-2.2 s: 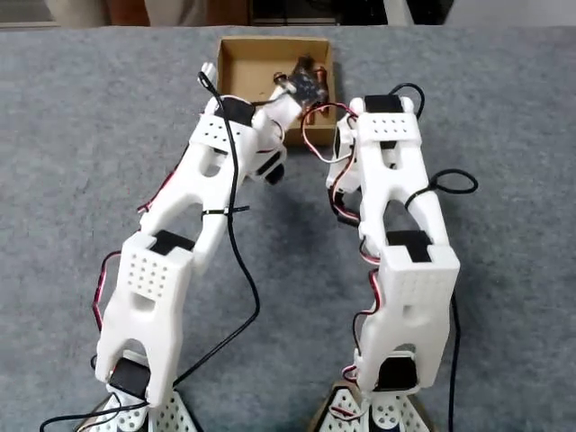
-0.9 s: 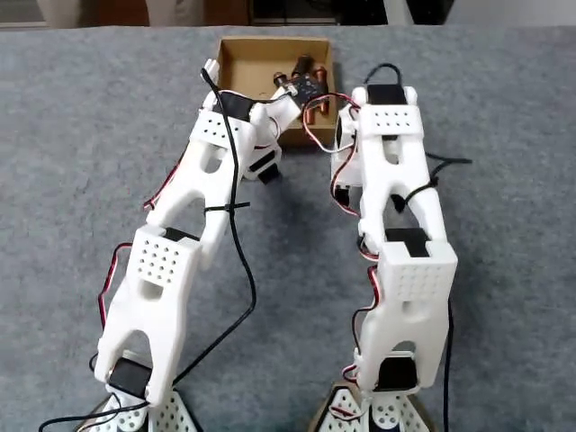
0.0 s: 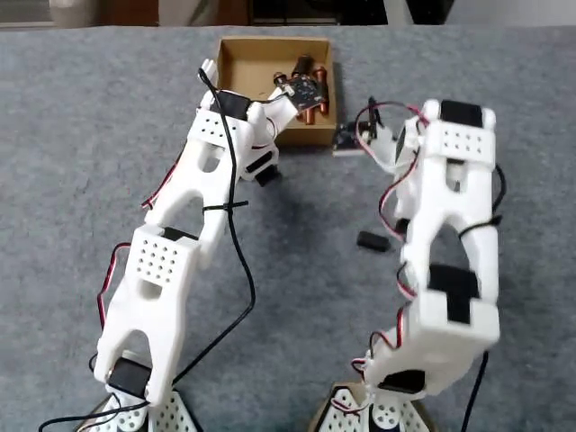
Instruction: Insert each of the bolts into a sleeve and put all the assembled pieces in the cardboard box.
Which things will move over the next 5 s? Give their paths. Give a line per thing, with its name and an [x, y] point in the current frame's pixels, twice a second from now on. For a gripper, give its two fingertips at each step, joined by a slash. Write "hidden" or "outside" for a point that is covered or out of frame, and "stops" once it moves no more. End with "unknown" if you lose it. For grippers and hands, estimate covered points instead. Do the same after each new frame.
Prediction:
right gripper: [402, 234]/[432, 224] [385, 247]/[412, 229] [372, 254]/[398, 231] [369, 255]/[392, 233] [372, 256]/[387, 238] [373, 256]/[382, 240] stops

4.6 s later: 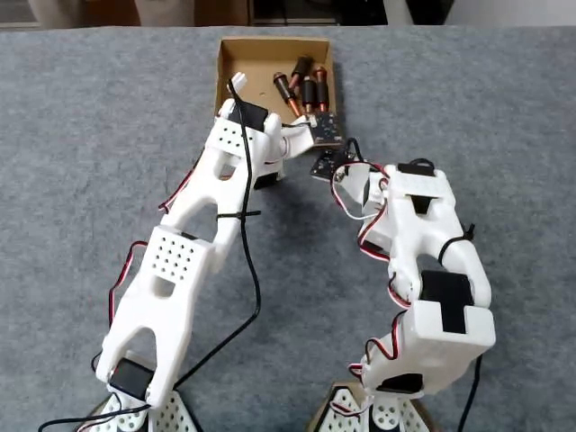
copper bolt: [246, 175] [246, 175] [246, 175] [246, 175] hidden hidden [246, 175] [246, 175] [251, 181] stops
left gripper: [249, 171]/[257, 187] [245, 165]/[255, 184] [246, 170]/[259, 209] [247, 171]/[262, 211] [250, 171]/[258, 190] [249, 169]/[256, 184] [248, 164]/[254, 177] [248, 166]/[253, 179] [249, 169]/[254, 184] [250, 173]/[252, 198] [251, 175]/[253, 197]

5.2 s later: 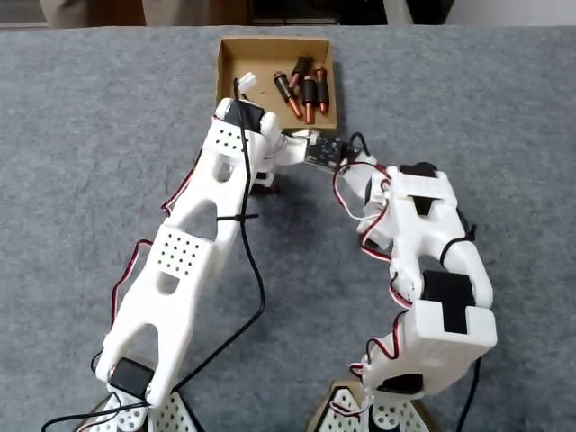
copper bolt: [253, 185] [249, 175] [249, 175] [249, 175] [249, 175] [246, 166] [224, 154] [202, 143] [184, 155] [184, 167] [198, 173]
black sleeve: [376, 249] hidden hidden hidden hidden hidden hidden hidden [346, 183] [280, 206] [253, 228]
left gripper: [251, 175]/[255, 193] [252, 168]/[255, 180] [251, 169]/[254, 181] [251, 169]/[253, 181] [252, 171]/[253, 182] [248, 160]/[252, 172] [224, 145]/[233, 154] [199, 129]/[214, 135] [181, 138]/[200, 142] [178, 143]/[199, 149] [190, 152]/[214, 159]
right gripper: [374, 255]/[384, 240] [383, 250]/[394, 238] [402, 236]/[416, 227] [413, 227]/[429, 221] [413, 227]/[429, 221] [413, 227]/[429, 221] [390, 215]/[407, 209] [367, 204]/[384, 197] [334, 185]/[354, 176] [266, 207]/[288, 194] [240, 230]/[262, 217]

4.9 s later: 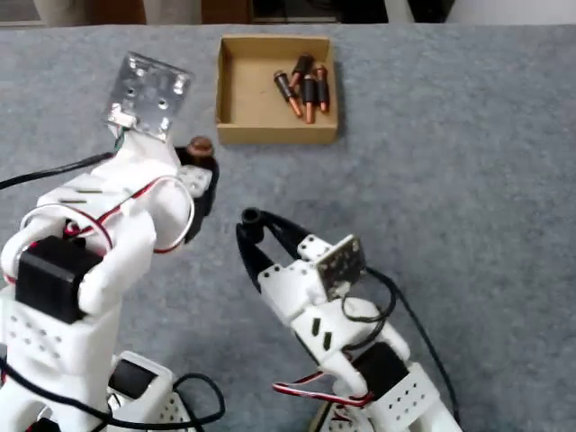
copper bolt: [195, 175] [209, 168] [229, 190] [228, 184] [227, 179] [229, 177] [234, 180] [239, 183] [243, 192] [246, 204] [248, 216]
black sleeve: [252, 225] [256, 239] [244, 245] [246, 234] [247, 223] [249, 216] [249, 217] stops
left gripper: [187, 153]/[212, 160] [199, 146]/[222, 152] [220, 168]/[241, 174] [218, 162]/[240, 167] [215, 155]/[238, 161] [216, 152]/[240, 158] [222, 156]/[245, 162] [227, 159]/[250, 165] [230, 165]/[257, 173] [232, 173]/[264, 183] [233, 180]/[272, 194]
right gripper: [239, 227]/[261, 214] [244, 240]/[265, 229] [233, 248]/[252, 233] [234, 239]/[253, 222] [234, 230]/[255, 210] stops

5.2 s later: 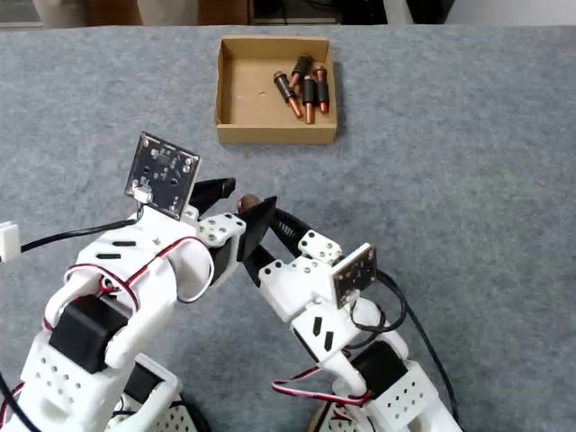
copper bolt: [249, 221] [283, 199] [317, 177] [307, 139] [297, 100] [287, 82] [274, 95] [261, 109] [254, 117] stops
black sleeve: [249, 221] [283, 198] [316, 174] [307, 136] [297, 98] [286, 80] [271, 94] [256, 107] [247, 115] stops
left gripper: [234, 184]/[275, 198] [175, 202]/[205, 209] [117, 220]/[136, 220] [112, 228]/[129, 229] [107, 236]/[121, 237] [101, 242]/[114, 243] [93, 243]/[106, 244] [85, 245]/[98, 245] [92, 250]/[105, 250] [122, 262]/[134, 261] [151, 274]/[164, 273]
right gripper: [238, 227]/[258, 208] [270, 196]/[294, 185] [301, 166]/[330, 162] [293, 132]/[319, 127] [285, 98]/[307, 92] [280, 78]/[301, 71] [282, 77]/[301, 71] [283, 77]/[301, 70] [300, 70]/[318, 64] [341, 54]/[361, 48] [382, 38]/[404, 32]

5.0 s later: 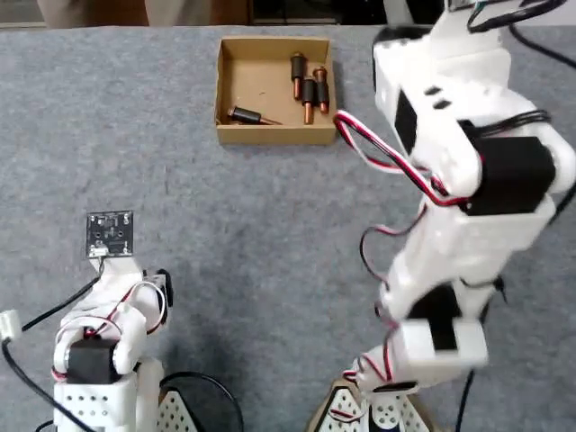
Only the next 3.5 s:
left gripper: [151, 274]/[164, 273] [153, 291]/[165, 291] [157, 301]/[168, 301] stops
right gripper: [382, 38]/[404, 32] [369, 179]/[386, 175] [352, 237]/[366, 233] [348, 261]/[360, 258] [347, 277]/[359, 274] stops

